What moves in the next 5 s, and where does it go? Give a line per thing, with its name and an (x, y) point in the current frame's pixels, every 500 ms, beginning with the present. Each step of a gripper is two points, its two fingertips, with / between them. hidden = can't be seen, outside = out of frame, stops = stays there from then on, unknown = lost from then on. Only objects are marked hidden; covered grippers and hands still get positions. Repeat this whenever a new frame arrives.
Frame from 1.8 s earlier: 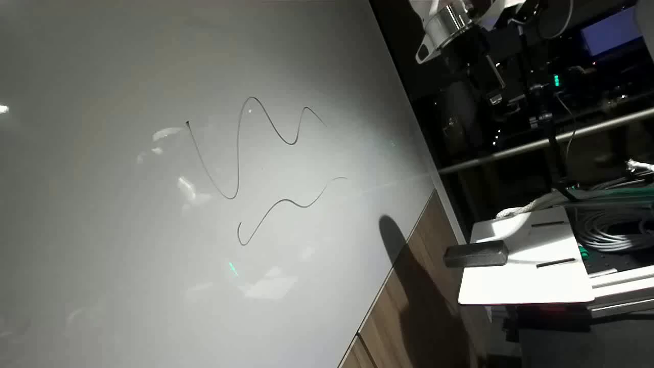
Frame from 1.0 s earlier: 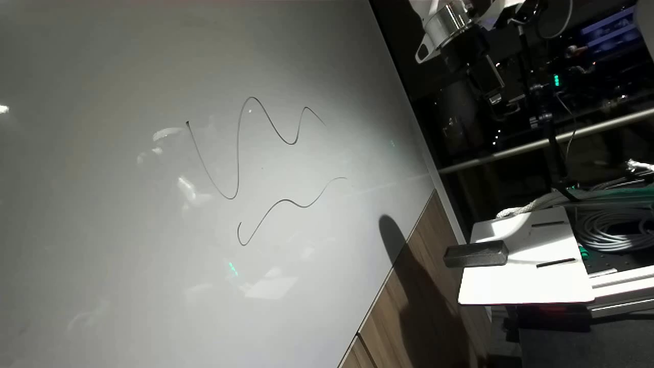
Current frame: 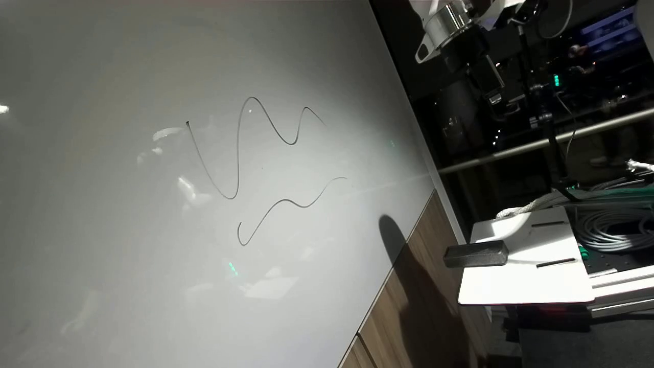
gripper: (493, 113)/(502, 115) (493, 113)/(502, 115) (493, 113)/(502, 115) (493, 113)/(502, 115) (471, 114)/(479, 121) (453, 138)/(459, 152) (457, 173)/(462, 191) (470, 204)/(475, 225) (479, 213)/(486, 235) (480, 215)/(487, 239) (486, 226)/(486, 254)

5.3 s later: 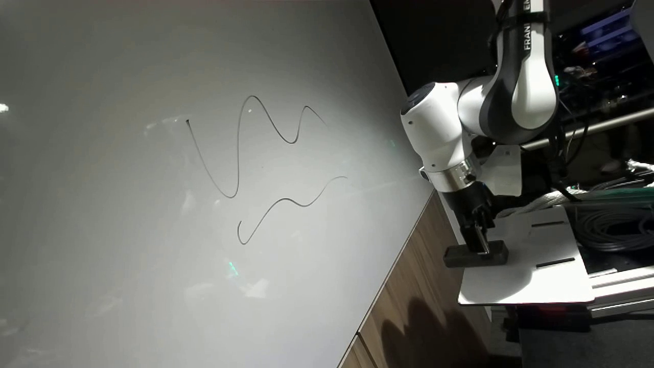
black whiteboard eraser: (475, 255) (475, 255) (475, 255) (475, 255) (475, 255) (475, 255) (475, 254) (469, 256) (429, 243) (355, 204) (271, 158)
gripper: (489, 229)/(488, 258) (488, 240)/(485, 268) (486, 239)/(483, 267) (487, 239)/(482, 266) (485, 238)/(481, 265) (484, 239)/(480, 264) (484, 245)/(482, 261) (479, 248)/(479, 265) (446, 235)/(451, 256) (363, 195)/(364, 215) (289, 154)/(283, 173)

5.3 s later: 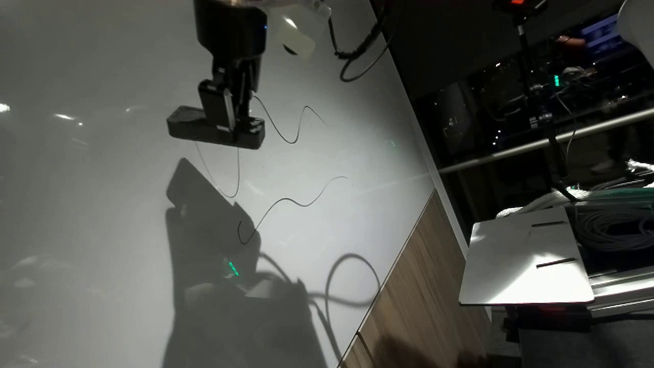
black whiteboard eraser: (216, 128) (208, 130) (200, 133) (194, 138) (207, 178) (234, 186) (264, 141) (268, 97) (261, 104) (247, 129) (240, 159)
gripper: (238, 119)/(226, 138) (213, 106)/(200, 123) (217, 122)/(204, 138) (215, 141)/(202, 158) (223, 194)/(213, 215) (250, 192)/(245, 212) (280, 140)/(276, 157) (281, 80)/(274, 95) (272, 105)/(267, 120) (260, 128)/(255, 145) (254, 157)/(249, 176)

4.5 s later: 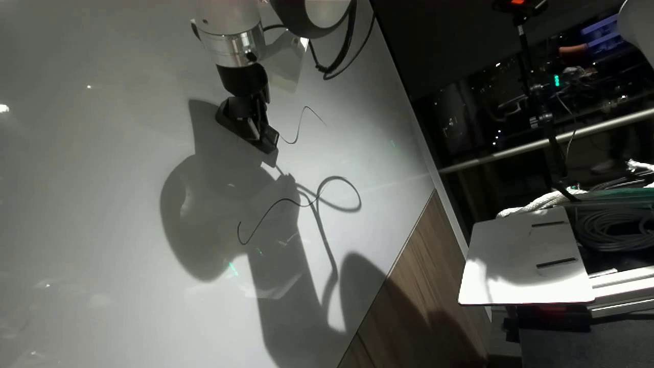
black whiteboard eraser: (247, 127) (239, 159) (252, 156) (275, 114) (283, 104) (290, 97) (294, 95) (311, 109) (357, 138) (337, 139) (291, 101)
gripper: (261, 125)/(256, 142) (253, 157)/(249, 176) (267, 154)/(262, 172) (287, 114)/(282, 129) (301, 94)/(295, 108) (302, 95)/(296, 108) (306, 94)/(300, 108) (311, 103)/(304, 115) (364, 139)/(361, 150) (344, 143)/(342, 154) (301, 105)/(299, 117)

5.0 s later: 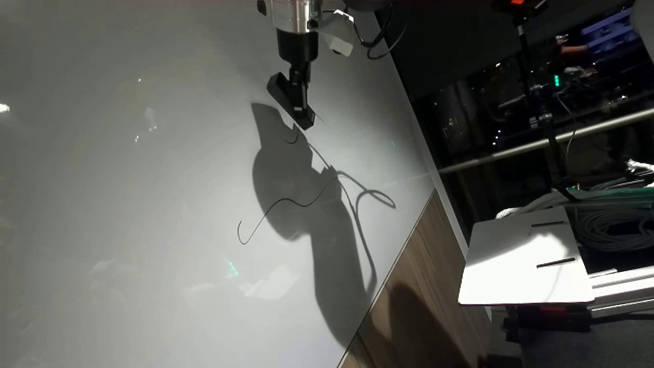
black whiteboard eraser: (291, 101) (303, 125) (309, 146) (298, 151) (295, 141) (314, 107) (327, 109) (322, 123) (307, 112) (306, 114) (321, 142)
gripper: (301, 105)/(299, 117) (317, 137)/(315, 150) (318, 144)/(317, 157) (303, 154)/(302, 168) (303, 144)/(302, 158) (324, 99)/(322, 110) (336, 110)/(334, 121) (330, 126)/(328, 138) (316, 115)/(314, 127) (307, 105)/(306, 117) (328, 144)/(328, 156)

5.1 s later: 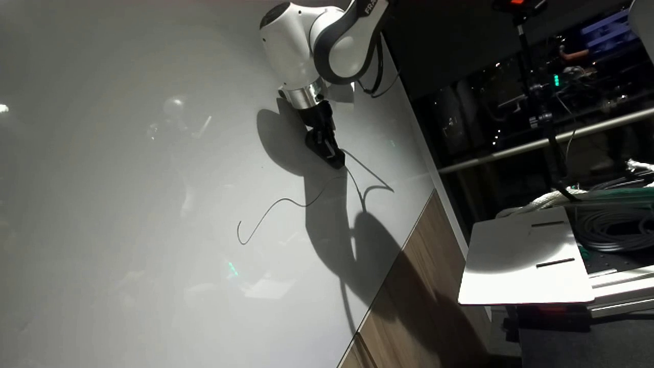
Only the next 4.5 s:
black whiteboard eraser: (325, 149) (344, 163) (342, 174) (322, 183) (301, 191) (262, 207) (226, 244) (219, 245) (236, 212) (285, 181)
gripper: (333, 148)/(332, 161) (355, 162)/(354, 173) (356, 172)/(355, 183) (329, 180)/(327, 192) (310, 191)/(308, 205) (278, 205)/(274, 222) (241, 240)/(236, 262) (238, 241)/(233, 264) (254, 207)/(250, 225) (301, 175)/(299, 189)

